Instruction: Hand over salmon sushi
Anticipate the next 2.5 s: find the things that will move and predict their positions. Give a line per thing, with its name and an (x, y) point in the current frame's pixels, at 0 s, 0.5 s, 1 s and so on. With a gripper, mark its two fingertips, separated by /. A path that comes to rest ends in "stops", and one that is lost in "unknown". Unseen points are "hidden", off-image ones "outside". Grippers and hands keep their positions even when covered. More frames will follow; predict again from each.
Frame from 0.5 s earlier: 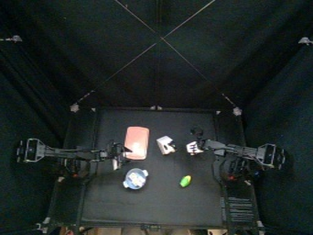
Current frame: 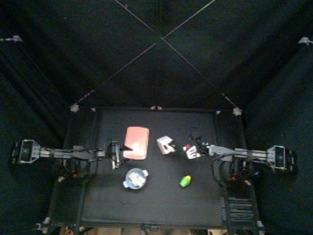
salmon sushi: (187, 148) (176, 158) (166, 164) (160, 172) stops
left gripper: (133, 150)/(131, 161) (135, 156)/(132, 169) (143, 161)/(140, 173) (150, 164)/(148, 176) (154, 166)/(152, 177) (157, 168)/(156, 177)
right gripper: (188, 151)/(186, 146) (175, 161)/(177, 155) (165, 168)/(167, 161) (159, 176)/(161, 169) stops

